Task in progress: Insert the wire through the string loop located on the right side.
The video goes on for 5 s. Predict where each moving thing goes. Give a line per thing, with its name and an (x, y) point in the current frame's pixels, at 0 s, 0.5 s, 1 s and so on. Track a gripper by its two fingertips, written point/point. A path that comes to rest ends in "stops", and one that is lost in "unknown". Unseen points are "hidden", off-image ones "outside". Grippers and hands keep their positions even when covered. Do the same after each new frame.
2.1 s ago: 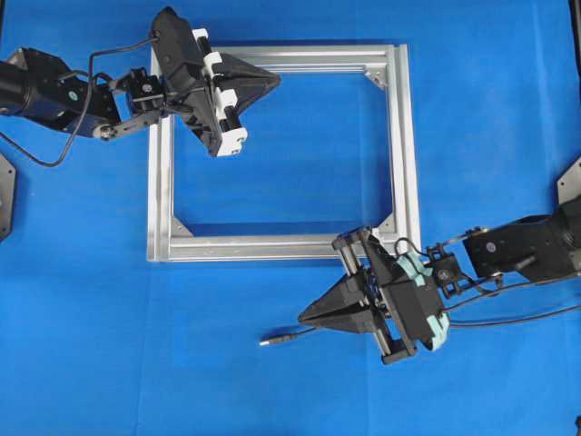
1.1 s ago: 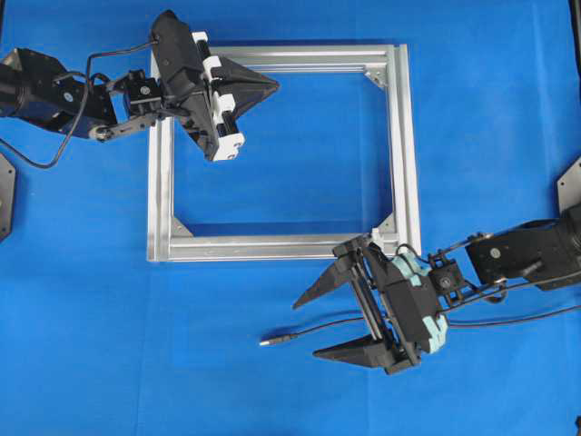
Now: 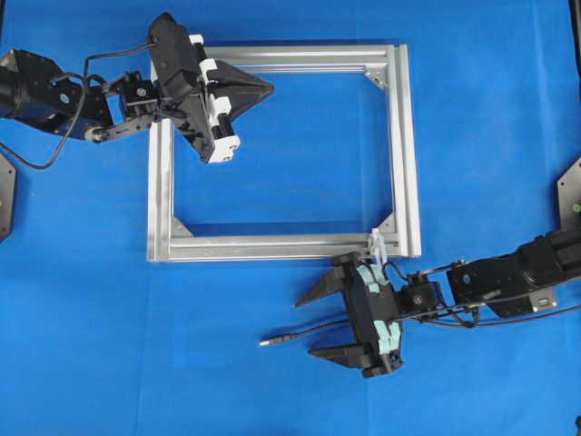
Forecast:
black wire with plug: (420, 323) (420, 320) (420, 320) (420, 320) (420, 320) (420, 320) (433, 315) (462, 302) (489, 286) (490, 263) (488, 245)
robot's right gripper: (297, 356)/(289, 305) (294, 330)/(294, 328) (295, 330)/(295, 329) (300, 331)/(300, 330) (300, 331)/(300, 329) (300, 331)/(300, 329) (306, 328)/(306, 327) (394, 315)/(393, 314) (449, 290)/(449, 288) (439, 262)/(438, 261) (435, 248)/(435, 246)

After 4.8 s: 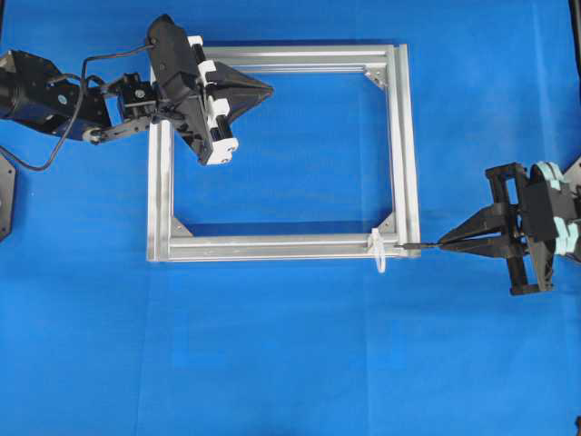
black wire with plug: (488, 245) (488, 245) (488, 245) (488, 245) (486, 246) (474, 253) (468, 256) (461, 258) stops
robot's left gripper: (265, 93)/(266, 97) (265, 93)/(266, 97) (265, 93)/(266, 97) (265, 94)/(266, 97) (265, 93)/(266, 97) (265, 93)/(266, 97) (265, 94)/(267, 98) (269, 144)/(270, 148) (253, 251)/(252, 256) (288, 261)/(288, 266) (349, 262)/(348, 266)
robot's right gripper: (435, 248)/(435, 247) (435, 248)/(435, 246) (435, 248)/(435, 246) (435, 248)/(435, 246) (435, 248)/(435, 246) (409, 251)/(409, 250) (380, 257)/(380, 255) stops

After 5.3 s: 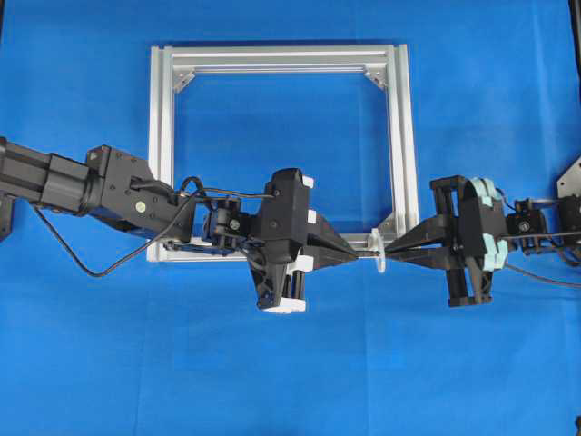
black wire with plug: (461, 258) (461, 258) (461, 258) (461, 258) (461, 258) (461, 258) (461, 258) (461, 257) (451, 257) (427, 260) (399, 262)
robot's left gripper: (349, 261)/(349, 265) (351, 234)/(347, 291) (352, 228)/(347, 292) (351, 229)/(348, 288) (351, 229)/(348, 288) (351, 228)/(348, 287) (349, 253)/(348, 263) (349, 253)/(348, 263) (349, 253)/(348, 262) (320, 248)/(319, 257) (227, 239)/(226, 248)
robot's right gripper: (379, 256)/(379, 255) (379, 256)/(379, 254) (379, 256)/(379, 254) (379, 256)/(379, 254) (379, 256)/(379, 254) (379, 256)/(379, 254) (379, 255)/(379, 254) (380, 257)/(380, 254) (384, 287)/(380, 227) stops

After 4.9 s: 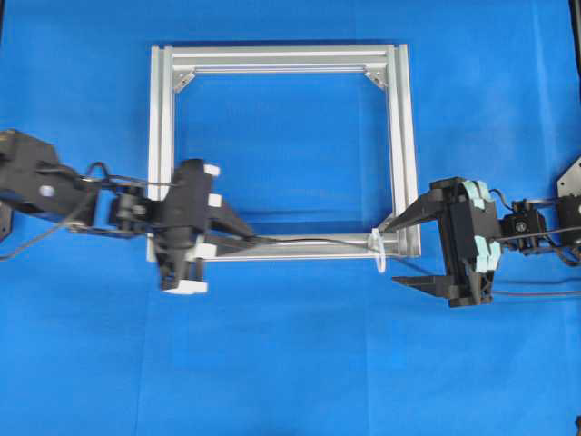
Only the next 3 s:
black wire with plug: (409, 263) (367, 261) (347, 257) (355, 248) (372, 253) stops
robot's left gripper: (248, 240)/(247, 249) (154, 227)/(152, 237) (107, 230)/(105, 240) (109, 221)/(101, 251) (110, 211)/(96, 262) stops
robot's right gripper: (384, 288)/(380, 227) (384, 288)/(380, 228) (384, 288)/(380, 228) (385, 289)/(381, 228) (384, 290)/(380, 229) (397, 287)/(389, 221) (399, 286)/(390, 220)

